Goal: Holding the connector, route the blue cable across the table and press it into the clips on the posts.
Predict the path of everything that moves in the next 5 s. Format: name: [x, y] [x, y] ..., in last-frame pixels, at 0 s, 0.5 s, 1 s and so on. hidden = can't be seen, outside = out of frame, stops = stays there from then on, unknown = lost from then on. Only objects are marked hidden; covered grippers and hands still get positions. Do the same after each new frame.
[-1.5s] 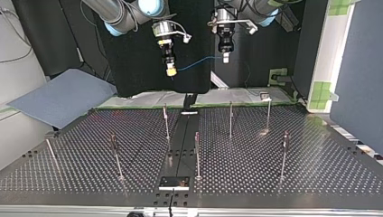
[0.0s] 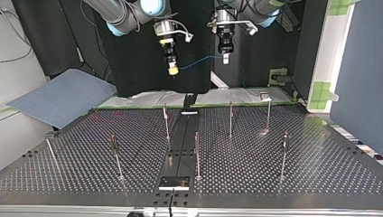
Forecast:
blue cable with connector: [220, 58] [230, 57] [234, 56] [234, 56] [236, 53] [239, 62] [242, 75] [264, 85] [269, 91] [274, 103] [279, 114]
robot's left gripper: [226, 63] [226, 63] [226, 63] [226, 63] [232, 56] [241, 68] [255, 84] [274, 95] [289, 98] [288, 113] [299, 123]
robot's right gripper: [175, 70] [182, 60] [182, 60] [182, 60] [186, 71] [194, 80] [197, 91] [206, 95] [212, 104] [218, 113] [222, 122]

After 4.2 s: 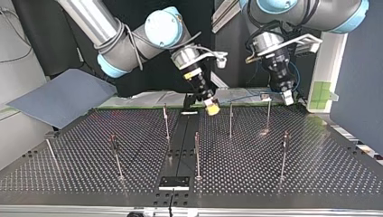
blue cable with connector: [271, 94] [276, 108] [282, 117] [286, 125] [289, 130] [287, 132] [285, 138] [284, 139] [283, 137] [282, 134] [283, 134]
robot's left gripper: [290, 103] [291, 118] [304, 129] [312, 141] [319, 146] [317, 154] [314, 162] [313, 158] [311, 153] [309, 145] [297, 124]
robot's right gripper: [214, 107] [219, 118] [225, 124] [229, 128] [228, 133] [226, 138] [222, 143] [220, 143] [215, 143] stops

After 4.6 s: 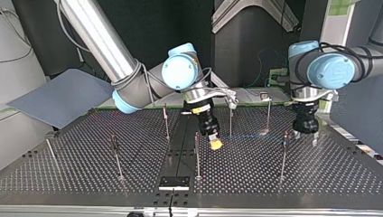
blue cable with connector: [282, 134] [283, 133] [284, 133] [285, 133] [285, 132] [285, 132] [285, 133] [284, 134] [283, 128] [280, 115] [277, 110]
robot's left gripper: [308, 141] [295, 122] [298, 115] [286, 114] [271, 123] [267, 134] [264, 144] [264, 145] [266, 143] [262, 129] [257, 113]
robot's right gripper: [216, 141] [215, 140] [215, 140] [214, 140] [214, 140] [214, 141] [214, 142] [214, 141] [216, 140] [215, 130] [210, 117]

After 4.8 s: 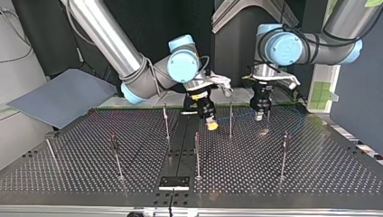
blue cable with connector: [278, 110] [275, 110] [272, 111] [269, 112] [272, 113] [274, 114] [274, 114] [272, 114] [271, 115] [269, 117] [267, 119]
robot's left gripper: [260, 120] [254, 102] [249, 101] [245, 101] [245, 105] [244, 109] [245, 118] [249, 124] [247, 120] [246, 111] [240, 98]
robot's right gripper: [212, 122] [207, 109] [205, 103] [205, 100] [206, 102] [203, 108] [195, 111] [187, 116] [186, 116] stops

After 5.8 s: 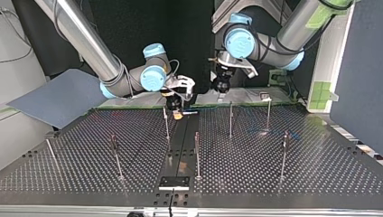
blue cable with connector: [262, 121] [262, 121] [262, 121] [262, 121] [262, 121] [259, 121] [254, 122] [250, 125] [248, 124] [246, 124] [244, 126]
robot's left gripper: [218, 98] [217, 109] [213, 111] [213, 116] [213, 115] [216, 118] [218, 123] [220, 132] [220, 135] [212, 137] [214, 149]
robot's right gripper: [179, 112] [179, 112] [178, 113] [178, 113] [178, 113] [177, 118] [166, 128] [155, 135] [156, 135] [158, 138] [159, 142]

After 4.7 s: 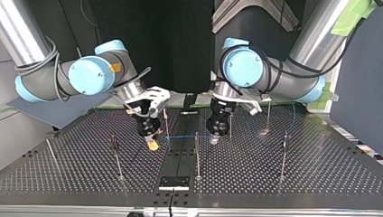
blue cable with connector: [245, 125] [243, 126] [241, 127] [241, 126] [240, 124] [240, 120] stops
robot's left gripper: [214, 143] [215, 156] [221, 159] [220, 155] [217, 143] [215, 127] [208, 120] [191, 123] [169, 125] [169, 134] [174, 132]
robot's right gripper: [157, 141] [156, 144] [144, 151] [144, 151] [144, 151] [136, 152] [132, 148] stops

